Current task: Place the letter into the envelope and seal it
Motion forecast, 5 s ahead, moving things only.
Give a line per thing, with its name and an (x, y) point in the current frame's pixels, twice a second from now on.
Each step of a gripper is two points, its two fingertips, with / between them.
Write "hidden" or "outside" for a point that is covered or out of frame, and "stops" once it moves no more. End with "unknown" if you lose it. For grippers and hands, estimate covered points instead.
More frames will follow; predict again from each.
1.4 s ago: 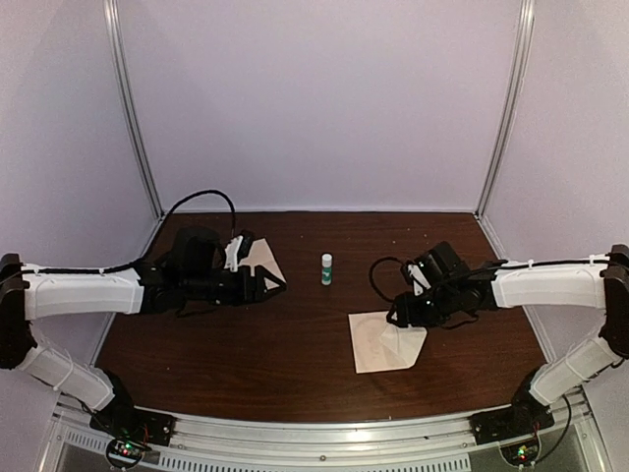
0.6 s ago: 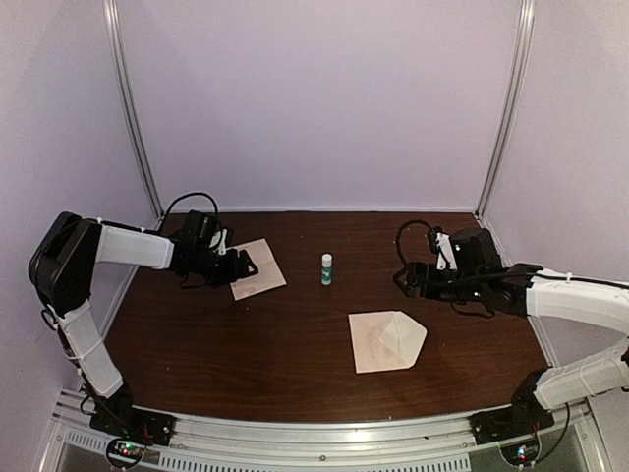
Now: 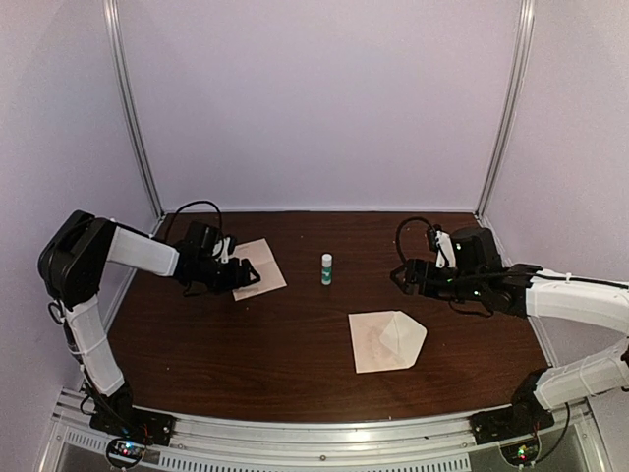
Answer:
cream creased letter paper: (253, 269) (258, 286) (264, 303) (269, 318) (269, 318) (269, 318) (269, 318) (269, 318) (272, 317) (276, 316) (290, 300)
robot's left gripper: (239, 286)/(259, 279) (245, 309)/(265, 303) (276, 331)/(299, 326) (223, 305)/(242, 292) (216, 314)/(233, 302) (221, 312)/(238, 300) (226, 314)/(241, 302) (241, 306)/(256, 298) (248, 316)/(262, 309) (252, 319)/(267, 312) (247, 313)/(264, 305)
robot's right gripper: (391, 276)/(418, 282) (388, 275)/(415, 281) (385, 278)/(411, 284) (372, 289)/(396, 295) (352, 300)/(375, 306) (335, 301)/(355, 307) (325, 308)/(342, 316) (316, 307)/(331, 315) (308, 308)/(323, 317) (306, 306)/(316, 314) (311, 301)/(311, 301)

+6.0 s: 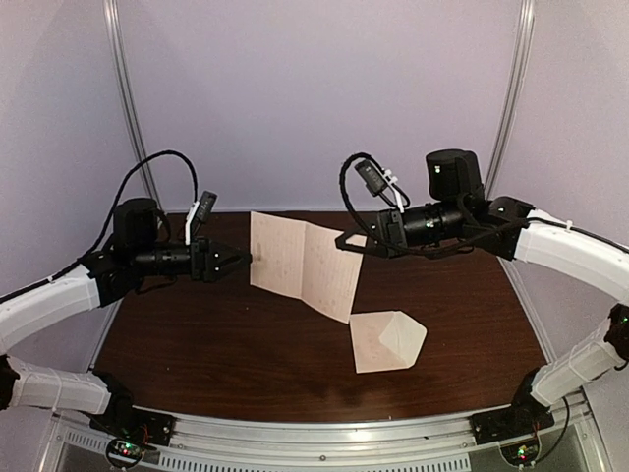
cream creased letter paper: (307, 265) (304, 265) (304, 253) (303, 252) (304, 242) (306, 231) (307, 229) (300, 230) (301, 236) (314, 267) (320, 288)
robot's left gripper: (241, 254)/(250, 258) (255, 257)/(256, 259) (261, 255)/(261, 255) (280, 249)/(280, 249) (287, 240)/(287, 240) (277, 225)/(277, 225) (277, 228)/(277, 228) (279, 228)/(279, 228) (281, 228)/(280, 233) (248, 210)/(263, 215) (295, 245)/(303, 256)
robot's right gripper: (337, 244)/(337, 244) (338, 245)/(338, 245) (337, 237)/(340, 237) (318, 234)/(319, 237) (319, 224)/(321, 226) (372, 182)/(377, 187) (341, 225)/(346, 225) (325, 235)/(323, 235) (325, 232)/(325, 232) (344, 269)/(344, 269) (337, 288)/(337, 288)

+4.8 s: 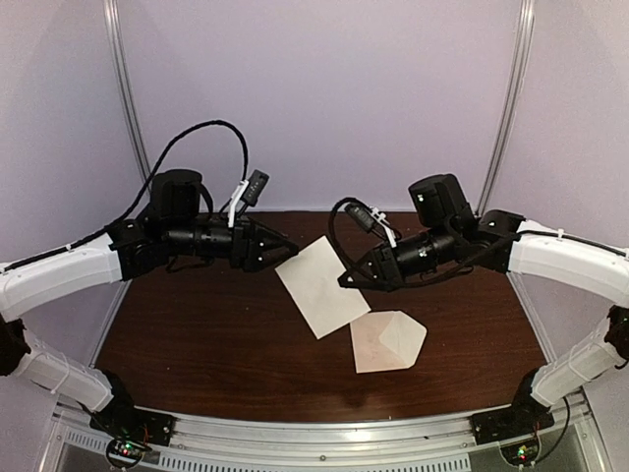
cream creased letter paper: (322, 287) (315, 291) (313, 291) (304, 273) (301, 244) (304, 223) (306, 236) (320, 270) (321, 294) (321, 285) (317, 219)
robot's left gripper: (287, 241)/(297, 251) (307, 255)/(309, 262) (307, 260)/(307, 260) (288, 242)/(288, 242) (270, 219)/(270, 219) (271, 195)/(271, 195) (271, 214)/(280, 215) (277, 234)/(287, 242) (293, 273)/(297, 279) (298, 278)/(298, 278) (284, 207)/(284, 207)
robot's right gripper: (339, 284)/(339, 284) (333, 286)/(333, 286) (333, 285)/(333, 285) (352, 288)/(352, 287) (358, 277)/(361, 273) (335, 238)/(334, 238) (332, 240)/(332, 240) (343, 272)/(343, 272) (343, 289)/(343, 289) (348, 280)/(349, 278) (362, 240)/(366, 243)

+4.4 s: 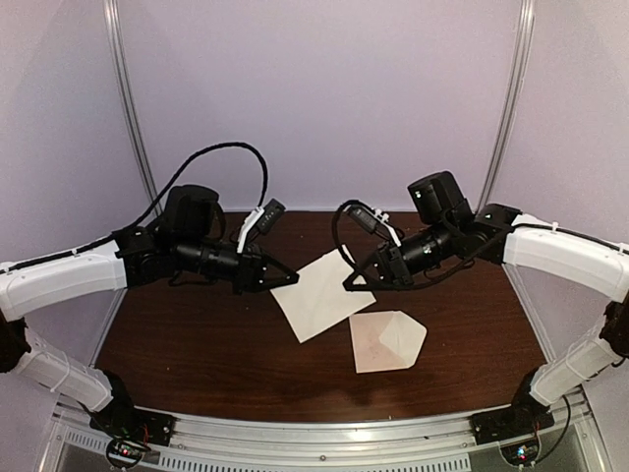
cream creased letter paper: (321, 294) (318, 227) (318, 184) (320, 190) (320, 195) (352, 214) (402, 268) (421, 306) (419, 329) (412, 334) (400, 338)
robot's left gripper: (297, 279)/(297, 280) (287, 219)/(287, 219) (283, 192)/(283, 192) (286, 201)/(286, 201) (286, 201)/(286, 201) (283, 225)/(295, 223) (293, 285)/(310, 278) (323, 316)/(340, 311) (330, 335)/(347, 330) (333, 342)/(349, 338) (333, 343)/(350, 339)
robot's right gripper: (346, 285)/(346, 285) (364, 243)/(369, 245) (338, 205)/(336, 209) (326, 193)/(323, 195) (319, 194)/(319, 194) (347, 208)/(347, 208) (407, 274)/(407, 274) (423, 311)/(423, 311) (421, 330)/(421, 330) (418, 331)/(418, 331) (406, 337)/(406, 337)

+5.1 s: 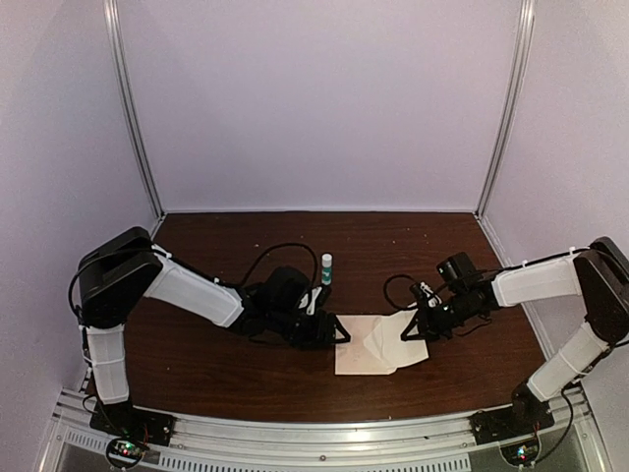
cream creased letter paper: (396, 339) (377, 341) (365, 343) (359, 342) (358, 342) (352, 344) (347, 345) stops
cream envelope: (369, 345) (357, 348) (354, 348) (348, 345) stops
robot's left gripper: (333, 344)/(349, 340) (322, 348)/(338, 345) (320, 348)/(337, 344) (313, 346)/(330, 343) stops
robot's right gripper: (401, 338)/(401, 338) (376, 343)/(376, 343) (364, 344)/(364, 344) (360, 336)/(371, 339) (369, 336)/(375, 337) (369, 341)/(369, 341) (361, 340)/(361, 340) (363, 337)/(368, 338) (369, 333)/(374, 334) (365, 336)/(366, 336) (362, 337)/(362, 337)

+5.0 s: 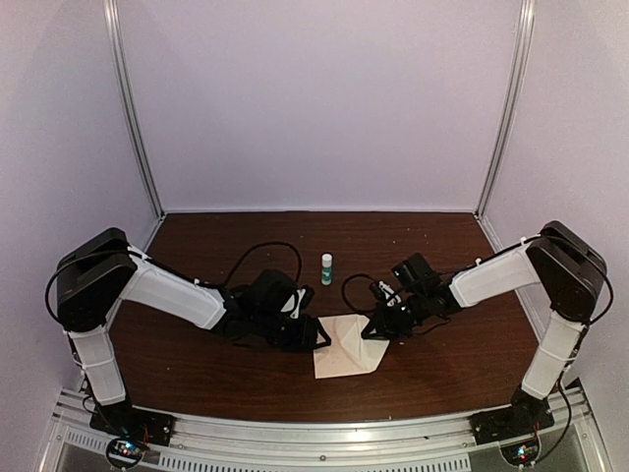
robot's left gripper: (313, 344)/(329, 342) (312, 344)/(329, 342) (303, 338)/(321, 336) (303, 335)/(319, 333) (309, 334)/(324, 332) (309, 334)/(324, 332) (309, 334)/(324, 332) (309, 334)/(324, 332) (289, 307)/(309, 305) (229, 243)/(252, 239) (181, 211)/(205, 210)
robot's right gripper: (362, 336)/(362, 336) (359, 336)/(359, 336) (361, 332)/(365, 333) (356, 329)/(363, 331) (355, 329)/(360, 330) (355, 329)/(358, 331) (353, 329)/(356, 330) (348, 330)/(352, 331) (351, 314)/(361, 317) (362, 277)/(385, 279) (337, 251)/(361, 252)

